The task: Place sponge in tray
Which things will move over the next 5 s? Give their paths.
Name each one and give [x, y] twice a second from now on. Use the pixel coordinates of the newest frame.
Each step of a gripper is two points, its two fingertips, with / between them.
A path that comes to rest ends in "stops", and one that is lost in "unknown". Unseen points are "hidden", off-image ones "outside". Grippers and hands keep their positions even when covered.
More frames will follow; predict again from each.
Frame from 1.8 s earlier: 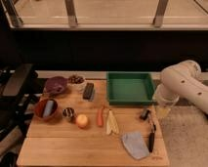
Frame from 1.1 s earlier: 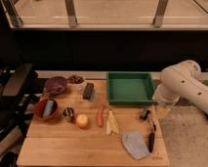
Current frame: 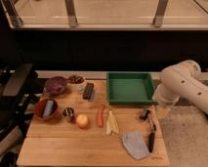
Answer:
robot's right gripper: [160, 119]/[155, 99] [157, 118]/[153, 99] [144, 118]/[141, 101] [127, 119]/[125, 102] [115, 120]/[116, 103] [113, 120]/[114, 103] [109, 122]/[110, 105] [98, 124]/[100, 108] [93, 121]/[96, 105] [86, 117]/[89, 101] [79, 117]/[81, 100]

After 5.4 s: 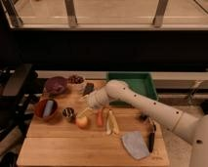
blue sponge: [48, 109] [48, 109] [48, 109] [48, 109] [48, 109] [48, 109] [47, 109] [43, 108] [45, 108] [47, 108] [47, 108]
robot's right gripper: [79, 117]/[81, 100] [72, 117]/[74, 101] [67, 115]/[69, 98] [60, 114]/[62, 98] [56, 115]/[57, 99] [53, 115]/[55, 99] [52, 115]/[53, 99] [48, 113]/[48, 97] [45, 112]/[45, 97] [46, 111]/[46, 96] [47, 111]/[47, 96]

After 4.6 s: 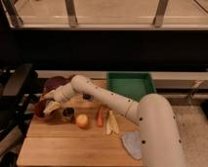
blue sponge: [47, 108] [47, 108] [48, 108] [48, 109] [48, 109] [47, 109] [46, 110] [44, 108] [47, 106] [52, 105] [60, 101]
robot's right gripper: [46, 111]/[47, 96] [47, 111]/[47, 95] [46, 110]/[47, 95] [47, 110]/[48, 94] [49, 112]/[51, 96] [49, 108]/[50, 101] [49, 105]/[49, 103] [47, 101]/[47, 100] [52, 101]/[52, 100] [56, 99]/[57, 98] [67, 96]/[68, 94]

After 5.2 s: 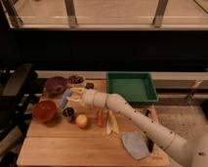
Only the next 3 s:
blue sponge: [65, 99] [68, 97] [68, 97] [80, 89] [96, 83] [104, 81] [104, 81]
robot's right gripper: [72, 94]/[72, 93] [75, 92]/[75, 91] [74, 92]/[75, 91] [84, 85]/[85, 84] [104, 78]/[104, 77] [112, 77]/[113, 77] [112, 77]/[113, 77]

